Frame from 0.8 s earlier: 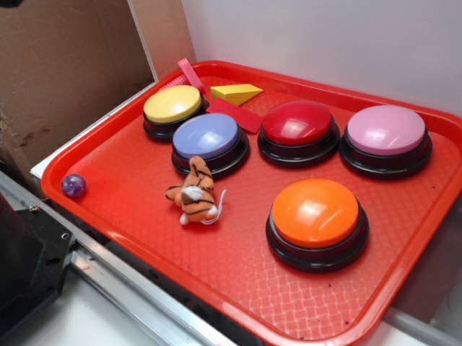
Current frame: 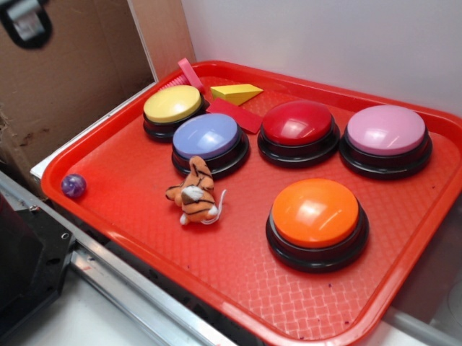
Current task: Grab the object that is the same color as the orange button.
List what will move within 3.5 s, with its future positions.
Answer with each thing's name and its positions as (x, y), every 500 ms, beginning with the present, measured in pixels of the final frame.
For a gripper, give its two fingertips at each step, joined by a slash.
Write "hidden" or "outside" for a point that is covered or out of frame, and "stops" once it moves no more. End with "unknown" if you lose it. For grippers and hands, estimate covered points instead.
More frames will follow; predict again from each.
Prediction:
orange plush tiger: (195, 193) (195, 193) (195, 193) (195, 193) (196, 193) (194, 193) (162, 140) (118, 70)
robot's right gripper: (28, 13)/(46, 36) (129, 60)/(109, 96) (203, 116)/(157, 157) (216, 179)/(154, 205) (231, 200)/(174, 225) (228, 207)/(190, 226) (184, 158)/(158, 181) (137, 77)/(133, 100)

